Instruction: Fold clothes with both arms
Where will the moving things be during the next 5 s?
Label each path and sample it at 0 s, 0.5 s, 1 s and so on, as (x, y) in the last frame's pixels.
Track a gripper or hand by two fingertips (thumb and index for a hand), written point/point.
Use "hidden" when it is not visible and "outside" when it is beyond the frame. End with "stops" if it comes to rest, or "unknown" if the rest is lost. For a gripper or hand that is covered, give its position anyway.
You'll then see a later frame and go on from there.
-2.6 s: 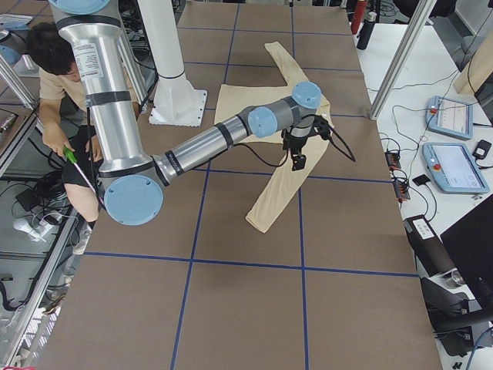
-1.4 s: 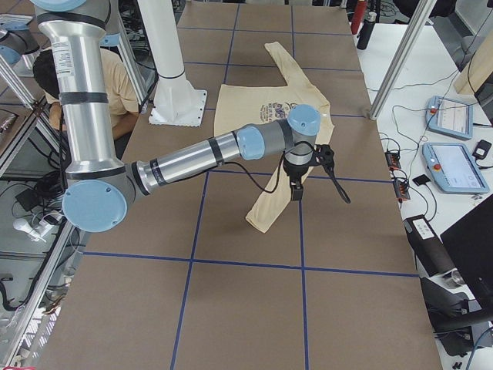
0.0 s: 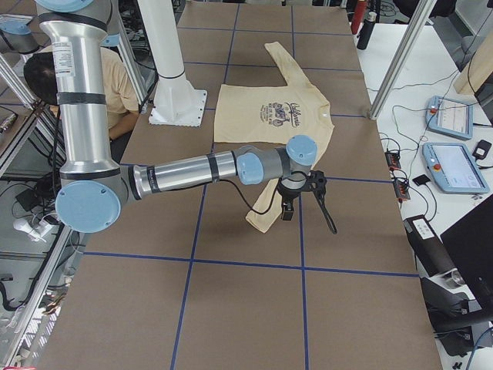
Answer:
pale yellow long-sleeve shirt: (283, 126) (283, 126) (283, 126) (283, 126) (283, 125) (282, 123) (281, 119) (278, 114) (278, 113) stops
green-handled reacher stick: hidden hidden hidden hidden hidden hidden hidden (90, 153) (88, 162) (85, 172) (81, 187)
hand on the left: outside outside outside outside outside outside outside (74, 118)/(71, 127) (74, 127)/(71, 135) (75, 137)/(70, 144) (76, 148)/(70, 154)
robot's left gripper: (289, 1)/(283, 7) (291, 1)/(286, 7) (293, 1)/(288, 7) (293, 1)/(288, 7) (293, 0)/(288, 7) (293, 0)/(288, 7) (294, 0)/(289, 6) outside/(290, 5) (294, 0)/(290, 6) (293, 9)/(288, 15) (290, 22)/(287, 28)
robot's right gripper: (283, 195)/(284, 218) (278, 210)/(276, 231) (270, 218)/(267, 238) (264, 222)/(261, 240) (264, 227)/(262, 234) (264, 216)/(264, 216) (289, 158)/(289, 158) (311, 105)/(311, 105) (310, 73)/(310, 73) (308, 61)/(307, 65) (308, 44)/(305, 58)

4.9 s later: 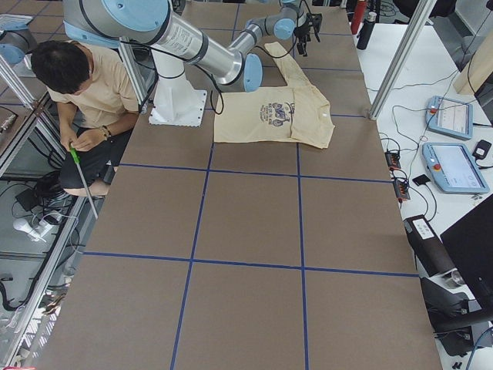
green-handled reacher stick: (83, 180) (73, 213) (74, 211) stops
hand on the left: (75, 145)/(70, 151) (78, 163)/(69, 166) stops
hand on the right: (77, 139)/(72, 145) (77, 98)/(66, 103) (78, 95)/(64, 99) (78, 95)/(64, 99) (77, 95)/(65, 98) (79, 97)/(67, 103) (80, 98)/(69, 106) (79, 98)/(68, 104) (78, 99)/(67, 102) (79, 113)/(74, 119) (82, 127)/(82, 137)
robot's left gripper: (291, 19)/(288, 24) (286, 29)/(283, 34) (280, 39)/(277, 44) (277, 42)/(274, 46) (275, 41)/(272, 46) (275, 42)/(272, 46) (274, 44)/(273, 46) (279, 39)/(279, 39) (287, 40)/(287, 40) (295, 70)/(295, 70) (307, 91)/(307, 91)
robot's right gripper: (308, 43)/(305, 57) (312, 69)/(307, 84) (316, 93)/(310, 109) (311, 96)/(305, 113) (309, 95)/(303, 113) (308, 94)/(303, 112) (310, 93)/(304, 111) (308, 94)/(303, 112) (305, 108)/(299, 126) (306, 141)/(303, 160) (309, 171)/(308, 190)

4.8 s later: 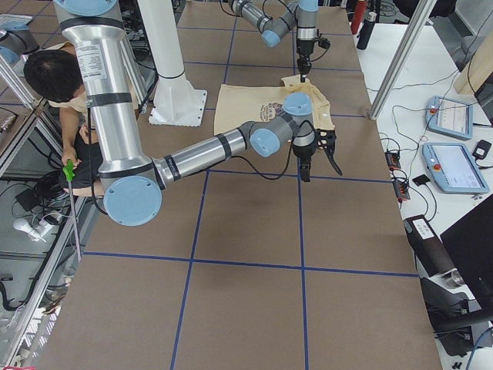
hand on the right: (82, 126)/(81, 136) (83, 127)/(84, 138) (81, 129)/(81, 141) (78, 132)/(77, 143) (71, 116)/(63, 122) (70, 105)/(59, 109) (73, 101)/(61, 105) (75, 100)/(63, 103) (76, 100)/(64, 104) stops
robot's left gripper: (302, 83)/(302, 83) (310, 99)/(310, 99) (308, 109)/(309, 110) (304, 106)/(310, 109) (290, 86)/(295, 88) (284, 71)/(286, 72) stops
robot's right gripper: (309, 162)/(307, 181) (309, 175)/(308, 194) (308, 181)/(306, 201) (305, 174)/(302, 194) (277, 140)/(269, 156) (236, 126)/(225, 140) (227, 130)/(216, 143) (223, 130)/(212, 142) (222, 133)/(212, 144) (220, 136)/(214, 143) (216, 135)/(216, 135)

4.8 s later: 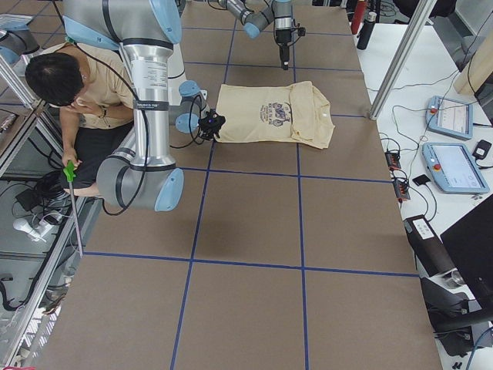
pale yellow long-sleeve shirt: (274, 115) (275, 115) (275, 114) (275, 114) (275, 114) (275, 114) (275, 114) (277, 113) (281, 113) (290, 114) (299, 115)
green-handled reacher stick: (75, 207) (75, 207) (75, 207) (75, 206) (76, 206) (77, 204) (79, 196) (87, 189) (94, 183) (95, 185) (97, 187)
hand on the left: (77, 164)/(68, 168) (77, 164)/(68, 168) (77, 164)/(68, 168) (77, 164)/(68, 168) (78, 164)/(69, 168) (79, 164)/(69, 168) (79, 165)/(70, 169) (86, 161)/(78, 167) (91, 155)/(85, 163) (85, 135)/(85, 142) (80, 115)/(85, 121)
hand on the right: (78, 101)/(65, 106) (77, 104)/(65, 108) (78, 103)/(67, 107) (81, 120)/(72, 124) (84, 139)/(78, 144) (88, 157)/(83, 162) (86, 155)/(81, 160) (91, 158)/(89, 166) (95, 160)/(97, 171) stops
robot's left gripper: (283, 69)/(286, 71) (264, 75)/(267, 77) (235, 79)/(239, 84) (227, 81)/(231, 86) (224, 82)/(227, 87) (221, 84)/(224, 88) (222, 86)/(222, 86) (219, 82)/(219, 82) (236, 70)/(236, 70) (275, 62)/(275, 62) (307, 65)/(307, 65)
robot's right gripper: (217, 138)/(216, 139) (217, 132)/(217, 132) (218, 130)/(218, 130) (218, 130)/(218, 130) (218, 130)/(218, 130) (218, 129)/(218, 130) (218, 129)/(218, 129) (218, 129)/(218, 129) (234, 111)/(234, 111) (282, 109)/(282, 109) (321, 123)/(321, 123)

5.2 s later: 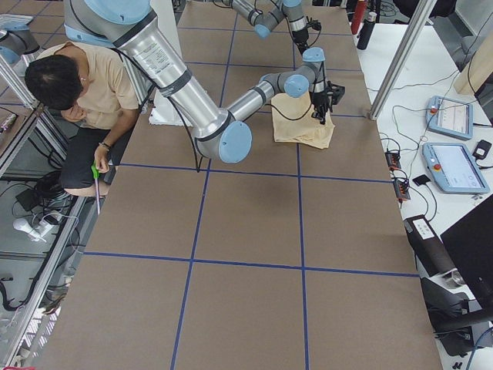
pale yellow long-sleeve shirt: (302, 115) (303, 115) (304, 115) (305, 115) (305, 115) (305, 115) (305, 115) (304, 114) (301, 115) (279, 119) (257, 124)
green-handled reacher stick: (97, 188) (97, 188) (97, 188) (97, 188) (97, 188) (97, 188) (96, 188) (95, 187) (94, 186) (91, 192) (87, 198)
hand on the left: (78, 108)/(85, 114) (78, 107)/(87, 113) (79, 106)/(88, 112) (79, 105)/(89, 111) (79, 105)/(90, 110) (79, 105)/(90, 110) (82, 117)/(89, 123) (88, 138)/(88, 146) (93, 158)/(86, 167) (93, 162)/(85, 170) (92, 166)/(84, 173)
robot's left gripper: (313, 67)/(313, 67) (323, 75)/(323, 75) (324, 79)/(324, 79) (324, 79)/(324, 80) (322, 74)/(324, 76) (318, 72)/(319, 73) (316, 71)/(318, 72) (316, 71)/(318, 72) (316, 71)/(318, 72) (312, 70)/(314, 71) (296, 76)/(298, 77)
robot's right gripper: (328, 127)/(328, 127) (330, 134)/(330, 134) (332, 138)/(331, 138) (335, 128)/(333, 132) (328, 118)/(320, 129) (301, 125)/(291, 136) (291, 133)/(281, 143) (284, 135)/(279, 140) (272, 128)/(272, 128) (223, 119)/(223, 119) (195, 118)/(189, 123)

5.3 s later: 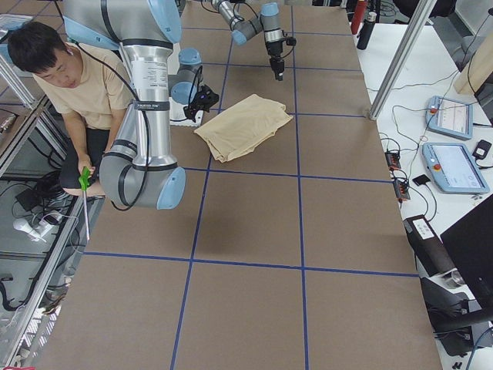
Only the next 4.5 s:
pale yellow long-sleeve shirt: (243, 127) (243, 127) (243, 127) (243, 127) (250, 123) (257, 119) (274, 109) (279, 106) stops
green-handled reacher stick: (85, 202) (83, 205) (84, 205) (86, 206) (89, 200) (92, 195) (93, 193) (93, 193) (93, 193) (89, 191)
hand on the right: (102, 166)/(102, 174) (99, 167)/(98, 176) (100, 167)/(100, 176) (101, 167)/(102, 176) (102, 167)/(104, 175) (103, 167)/(105, 175) (104, 167)/(106, 175) (104, 167)/(106, 175) (101, 165)/(103, 174) (69, 146)/(67, 154)
robot's left gripper: (274, 81)/(276, 83) (252, 89)/(255, 93) (249, 92)/(252, 95) (250, 95)/(253, 98) (252, 97)/(252, 98) (273, 90)/(273, 90) (311, 82)/(311, 82) (314, 67)/(317, 68) (309, 57)/(311, 59) (310, 56)/(312, 58)
robot's right gripper: (211, 112)/(199, 122) (247, 110)/(232, 122) (252, 112)/(238, 124) (253, 115)/(239, 126) (254, 116)/(239, 127) (254, 117)/(239, 128) (252, 113)/(239, 124) (244, 104)/(229, 114) (247, 103)/(232, 110) (248, 107)/(233, 113)

